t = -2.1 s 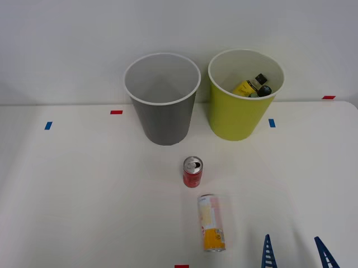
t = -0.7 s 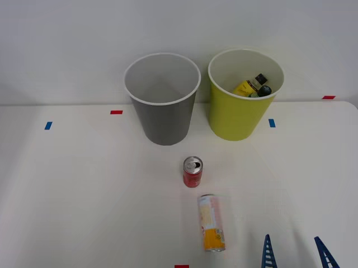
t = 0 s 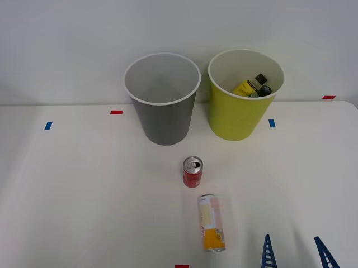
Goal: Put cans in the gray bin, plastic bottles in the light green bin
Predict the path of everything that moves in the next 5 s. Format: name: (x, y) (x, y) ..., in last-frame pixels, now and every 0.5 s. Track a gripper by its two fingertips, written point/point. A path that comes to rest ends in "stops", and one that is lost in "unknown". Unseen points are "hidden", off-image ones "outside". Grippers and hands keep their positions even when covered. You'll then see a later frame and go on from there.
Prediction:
robot's right gripper: (270, 238)/(315, 240) (270, 238)/(315, 240) (270, 238)/(315, 240) (270, 238)/(315, 240) (265, 243)/(310, 242) (264, 224)/(306, 221) (257, 211)/(295, 206) (252, 203)/(289, 197) (250, 200)/(290, 195) (237, 210)/(278, 205) (220, 213)/(258, 204)

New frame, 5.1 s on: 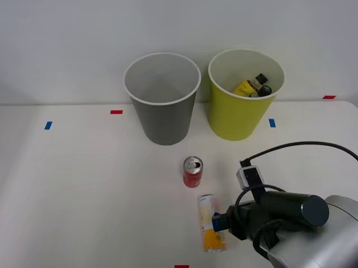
robot's right gripper: (218, 214)/(255, 205) (207, 221)/(246, 224) (196, 218)/(234, 223) (199, 216)/(237, 218) (196, 223)/(234, 222) (202, 224)/(239, 221) (205, 229)/(243, 226) (203, 233)/(240, 229) (198, 228)/(235, 224) (193, 218)/(229, 215) (193, 217)/(229, 214)

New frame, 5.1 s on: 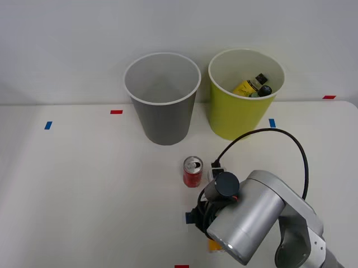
orange and white can: (215, 223) (216, 223) (221, 217) (237, 205) (259, 187) (271, 165) (267, 137) (256, 100) (239, 68) (197, 46) (177, 42)
robot's right gripper: (196, 217)/(228, 214) (212, 217)/(216, 216) (215, 211)/(215, 211) (230, 197)/(231, 197) (253, 178)/(254, 178) (268, 157)/(269, 157) (263, 127)/(263, 127) (252, 87)/(253, 88) (235, 54)/(236, 54) (192, 31)/(193, 32) (167, 29)/(168, 29)

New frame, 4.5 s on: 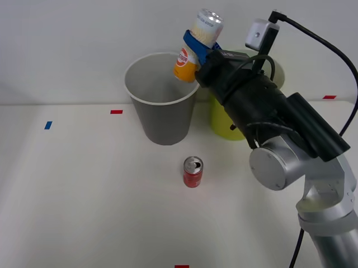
orange and white can: (199, 46) (178, 42) (162, 39) (157, 39) hidden hidden hidden hidden hidden hidden hidden
robot's right gripper: (195, 33)/(195, 33) (168, 29)/(169, 29) (155, 29)/(155, 29) (136, 31)/(163, 26) (129, 32)/(167, 25) (147, 28)/(186, 21) (200, 49)/(238, 44) (246, 92)/(283, 88) (271, 116)/(310, 113) (292, 155)/(331, 157) (297, 180)/(336, 187)

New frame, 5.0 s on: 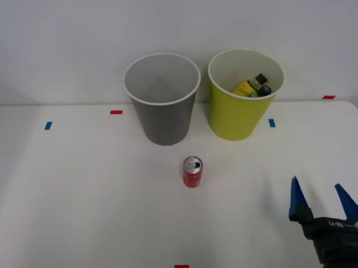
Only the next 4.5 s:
robot's right gripper: (297, 180)/(336, 187) (289, 197)/(327, 208) (268, 218)/(310, 219) (267, 229)/(316, 231) (269, 236)/(318, 236) (259, 237)/(306, 234) stops

